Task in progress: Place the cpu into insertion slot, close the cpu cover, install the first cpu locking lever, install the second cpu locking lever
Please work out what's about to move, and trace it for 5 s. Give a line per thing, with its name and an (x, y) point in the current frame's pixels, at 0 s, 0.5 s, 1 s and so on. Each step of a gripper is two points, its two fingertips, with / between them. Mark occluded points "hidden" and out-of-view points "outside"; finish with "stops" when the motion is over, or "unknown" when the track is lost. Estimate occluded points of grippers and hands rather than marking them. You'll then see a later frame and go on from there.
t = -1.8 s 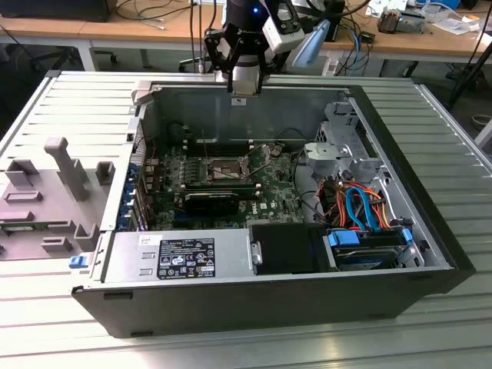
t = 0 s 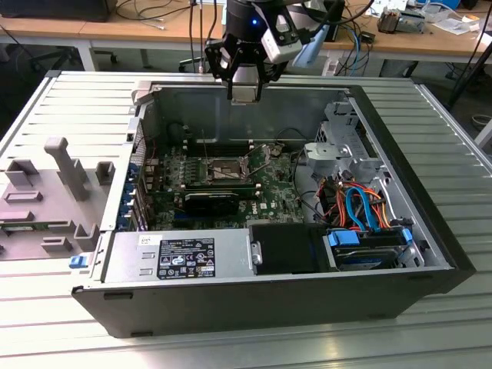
silver cpu chip: (244, 95) (244, 96) (244, 96) (244, 97) (244, 98) (243, 102) (243, 102) (242, 103) stops
gripper: (255, 99)/(231, 98) (255, 99)/(231, 99) (255, 100)/(231, 99) (255, 100)/(231, 99) (255, 101)/(231, 100) (254, 105)/(231, 104) (254, 106)/(230, 105) (254, 106)/(230, 105) stops

